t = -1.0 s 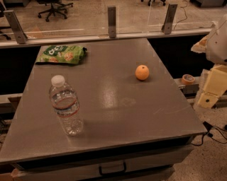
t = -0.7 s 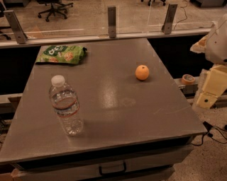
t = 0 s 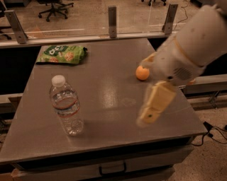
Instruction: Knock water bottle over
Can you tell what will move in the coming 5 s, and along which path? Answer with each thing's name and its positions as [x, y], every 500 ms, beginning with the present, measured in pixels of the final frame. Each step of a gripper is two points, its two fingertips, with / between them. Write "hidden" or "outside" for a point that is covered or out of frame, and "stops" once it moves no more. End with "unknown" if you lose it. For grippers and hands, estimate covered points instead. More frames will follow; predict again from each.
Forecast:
clear plastic water bottle: [66, 107] [66, 107] [66, 107] [65, 105] [67, 90] [70, 77] [67, 74] [69, 85] [72, 94] [74, 97] [76, 100]
robot gripper with yellow fingers: [141, 124]/[142, 64] [94, 128]/[101, 71] [63, 126]/[74, 82] [41, 119]/[52, 92] [47, 97]/[53, 84] [54, 81]/[57, 72] [53, 83]/[56, 72] [61, 98]/[64, 84] [66, 108]/[67, 94] [66, 113]/[68, 93] [67, 117]/[68, 92]

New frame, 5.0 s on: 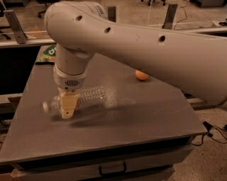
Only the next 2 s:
clear plastic water bottle: [76, 100] [72, 98] [74, 99] [74, 97] [74, 96]
robot gripper with yellow fingers: [67, 117]/[68, 92] [73, 117]/[75, 78] [79, 111]/[82, 70] [106, 93]/[107, 54] [133, 75]/[133, 38]

